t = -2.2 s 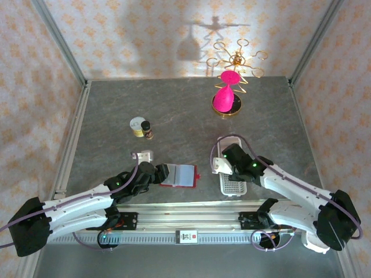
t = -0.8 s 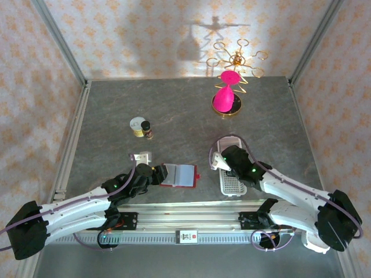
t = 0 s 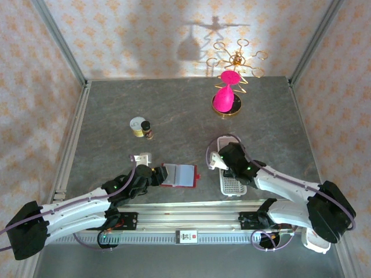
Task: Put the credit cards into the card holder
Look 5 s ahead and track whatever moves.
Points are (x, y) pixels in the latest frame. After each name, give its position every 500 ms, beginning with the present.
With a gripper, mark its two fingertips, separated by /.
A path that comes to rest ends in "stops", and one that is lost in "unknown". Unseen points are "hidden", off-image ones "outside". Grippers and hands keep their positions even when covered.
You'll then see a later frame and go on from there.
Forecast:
black credit card: hidden hidden hidden hidden hidden hidden hidden (206, 152) (196, 165) (188, 173) (185, 175)
robot's left gripper: (155, 169)/(165, 168) (155, 170)/(165, 169) (155, 169)/(165, 168) (155, 169)/(165, 168) (155, 170)/(165, 168) (155, 169)/(165, 168) (154, 167)/(165, 165) (152, 168)/(167, 167) (153, 171)/(168, 171) (155, 174)/(168, 175) (157, 175)/(169, 176)
robot's right gripper: (229, 165)/(233, 147) (231, 163)/(232, 154) (231, 162)/(231, 158) (232, 162)/(232, 161) (234, 163)/(234, 163) (232, 166)/(232, 166) (222, 157)/(222, 156) (211, 149)/(211, 149) (200, 163)/(200, 163) (192, 171)/(192, 171) (189, 174)/(189, 174)

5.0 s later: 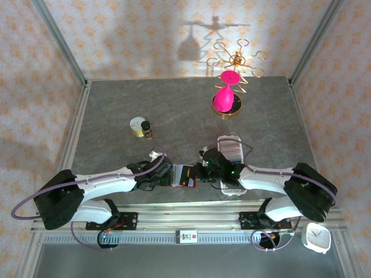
black credit card: (185, 175) (183, 174) (181, 174) (181, 173) (180, 173) (179, 174) (178, 176) (177, 177) (176, 177) (173, 176) (173, 175)
robot's right gripper: (189, 174)/(189, 174) (186, 172)/(186, 172) (185, 172)/(185, 172) (184, 171)/(184, 171) (183, 171)/(183, 171) (183, 171)/(183, 171) (183, 176)/(183, 176) (181, 175)/(182, 175) (179, 175)/(179, 175) (177, 175)/(177, 175) (175, 172)/(179, 173)

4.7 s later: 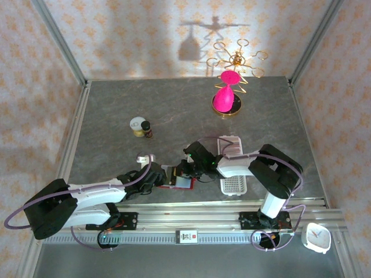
robot's right gripper: (176, 174)/(176, 174) (177, 171)/(182, 172) (179, 172)/(180, 172) (174, 172)/(175, 173) (172, 171)/(173, 172) (180, 169)/(185, 170) (183, 173)/(188, 174) (180, 174)/(185, 176) (175, 173)/(179, 174) (168, 169)/(171, 171) (169, 166)/(174, 168)

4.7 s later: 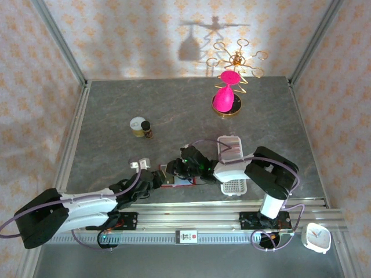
robot's left gripper: (159, 175)/(163, 174) (158, 177)/(163, 175) (158, 177)/(163, 175) (159, 177)/(161, 176) (159, 177)/(161, 177) (158, 177)/(161, 177) (153, 178)/(154, 177) (144, 170)/(145, 170) (133, 166)/(136, 164) (136, 168)/(141, 165) (164, 173)/(169, 172)
robot's right gripper: (166, 169)/(170, 171) (175, 165)/(182, 167) (181, 172)/(190, 174) (174, 172)/(184, 174) (166, 171)/(175, 174) (162, 169)/(169, 173) (160, 169)/(167, 173) (157, 169)/(163, 173) (144, 163)/(150, 166) (164, 158)/(173, 160) (186, 171)/(187, 172)

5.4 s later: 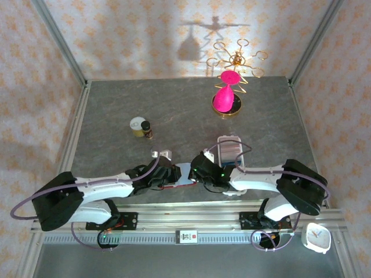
robot's left gripper: (178, 171)/(180, 171) (180, 173)/(181, 173) (175, 176)/(176, 176) (174, 176)/(175, 175) (174, 176)/(174, 176) (172, 175)/(175, 174) (157, 167)/(162, 165) (148, 170)/(153, 167) (145, 171)/(153, 167) (147, 169)/(157, 165) (149, 171)/(159, 167)
robot's right gripper: (192, 171)/(192, 171) (192, 171)/(192, 171) (186, 173)/(190, 174) (184, 175)/(187, 176) (181, 175)/(184, 177) (181, 177)/(181, 177) (180, 175)/(181, 176) (160, 174)/(167, 176) (166, 159)/(176, 157) (203, 153)/(220, 133) (232, 163)/(237, 145)

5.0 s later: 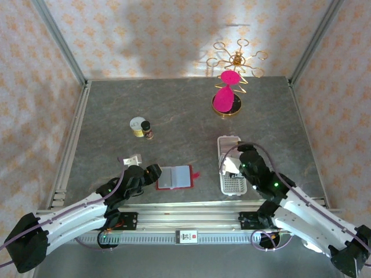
robot's left gripper: (149, 171)/(159, 167) (150, 172)/(159, 168) (151, 172)/(159, 169) (152, 171)/(158, 169) (152, 171)/(158, 169) (153, 171)/(158, 169) (153, 172)/(159, 170) (153, 172)/(159, 170) (153, 173)/(159, 170) (151, 173)/(162, 169) (155, 174)/(167, 172)
robot's right gripper: (232, 163)/(237, 145) (233, 164)/(234, 148) (231, 164)/(231, 151) (232, 162)/(232, 157) (232, 161)/(232, 159) (233, 162)/(233, 160) (233, 162)/(233, 160) (233, 161)/(233, 160) (232, 161)/(232, 161) (219, 152)/(219, 152) (199, 160)/(199, 160)

